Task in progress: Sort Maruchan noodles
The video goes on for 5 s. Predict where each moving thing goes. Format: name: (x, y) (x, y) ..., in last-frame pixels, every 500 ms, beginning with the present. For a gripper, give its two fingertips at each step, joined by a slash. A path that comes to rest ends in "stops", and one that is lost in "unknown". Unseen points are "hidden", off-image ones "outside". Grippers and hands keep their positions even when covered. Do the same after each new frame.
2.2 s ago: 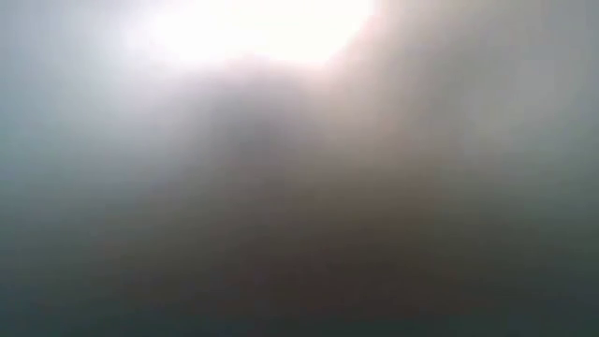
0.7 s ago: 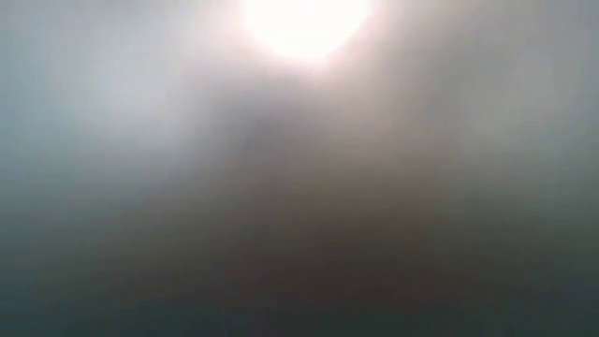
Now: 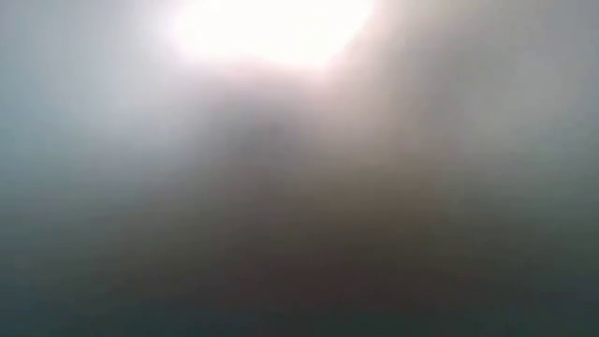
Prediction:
robot's left gripper: (352, 173)/(352, 173) (300, 145)/(300, 145) (254, 165)/(254, 165) (261, 159)/(261, 159) (275, 149)/(275, 149) (281, 145)/(282, 143) (191, 187)/(195, 175) (242, 189)/(247, 172) (264, 179)/(270, 163) (297, 192)/(303, 171) (305, 190)/(307, 186)
robot's right gripper: (409, 118)/(408, 129) (409, 118)/(408, 129) (409, 118)/(408, 129) (409, 118)/(408, 129) (385, 105)/(385, 117) (368, 90)/(369, 104) (362, 90)/(364, 103) (355, 144)/(358, 152) (338, 170)/(341, 177) stops

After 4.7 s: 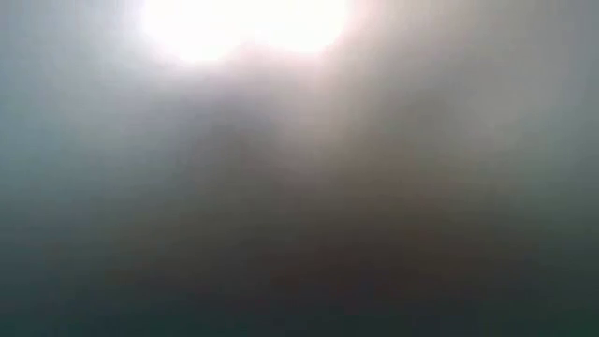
robot's left gripper: (301, 201)/(308, 179) (308, 184)/(308, 183) (308, 131)/(308, 131) (295, 108)/(295, 108) (296, 139)/(296, 139) (295, 140)/(297, 133) (270, 162)/(282, 143) (247, 181)/(262, 169) (254, 202)/(270, 181) (264, 194)/(278, 169) (280, 210)/(294, 185)
robot's right gripper: (334, 173)/(337, 179) (347, 169)/(348, 175) (378, 144)/(378, 151) (360, 142)/(361, 150) (339, 169)/(340, 176) (316, 168)/(317, 175) (313, 167)/(314, 173) (313, 167)/(314, 173) (310, 166)/(311, 170) (299, 152)/(300, 156) (309, 158)/(309, 164)

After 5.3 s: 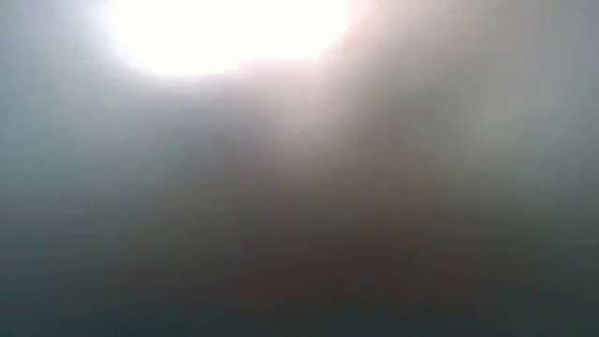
robot's left gripper: (291, 198)/(302, 176) (287, 194)/(289, 189) (278, 152)/(279, 147) (211, 74)/(211, 67) outside outside outside (61, 127)/(63, 120) (95, 160)/(102, 159) (73, 184)/(80, 185) (96, 196)/(103, 197)
robot's right gripper: (304, 166)/(304, 171) (318, 148)/(317, 153) (343, 140)/(341, 144) (349, 145)/(348, 149) stops

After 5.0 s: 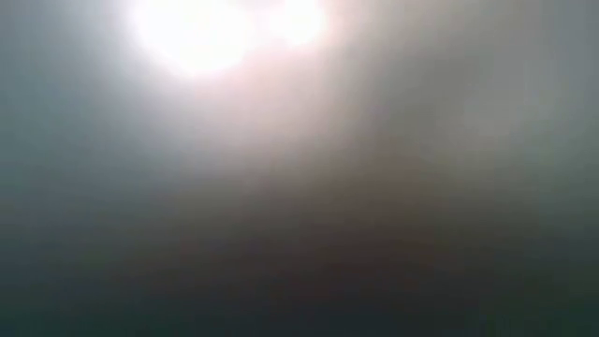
robot's left gripper: (96, 196)/(103, 197) (198, 198)/(205, 194) (200, 169)/(205, 159) (214, 204)/(220, 200) (248, 186)/(254, 183) (252, 174)/(259, 172) (250, 203)/(258, 203) (251, 212)/(260, 213) stops
robot's right gripper: (347, 143)/(346, 147) (347, 143)/(346, 147) (346, 142)/(345, 146) (344, 140)/(344, 145) (344, 140)/(343, 144) (344, 140)/(343, 144) (343, 140)/(343, 144) (334, 130)/(334, 135) (328, 123)/(330, 131) (332, 130)/(336, 136) (329, 125)/(336, 143)

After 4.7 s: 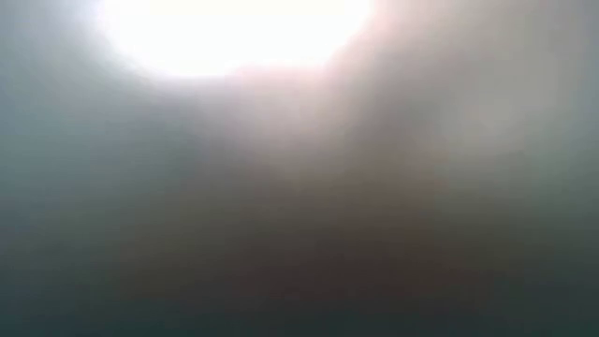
robot's left gripper: (249, 216)/(257, 216) (249, 216)/(257, 216) (252, 213)/(260, 214) (257, 210)/(265, 210) (268, 212)/(277, 212) (272, 192)/(281, 188) (259, 171)/(266, 167) (253, 171)/(261, 170) (252, 170)/(261, 168) (252, 168)/(261, 166) (250, 172)/(259, 171)
robot's right gripper: (336, 131)/(340, 141) (326, 130)/(337, 150) (307, 137)/(319, 159) (293, 136)/(304, 161) (293, 139)/(302, 160) (297, 145)/(301, 156) (324, 120)/(327, 131) (419, 23)/(418, 42) outside outside outside

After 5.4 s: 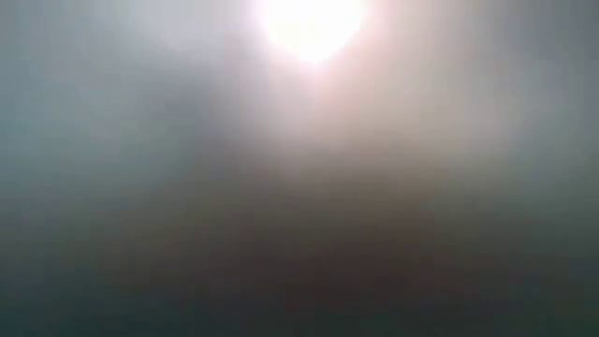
robot's left gripper: (256, 172)/(266, 171) (269, 150)/(277, 150) (236, 166)/(244, 169) (192, 180)/(199, 184) (175, 169)/(182, 173) (157, 178)/(164, 182) (178, 195)/(184, 197) (253, 175)/(258, 173) (222, 178)/(226, 175) (224, 204)/(228, 203) (270, 208)/(275, 207)
robot's right gripper: outside (433, 89)/(438, 100) (407, 101)/(415, 106) (392, 114)/(399, 117) (400, 129)/(407, 130) (405, 138)/(410, 138) (405, 138)/(411, 139) (404, 138)/(411, 139) (379, 123)/(384, 130) stops

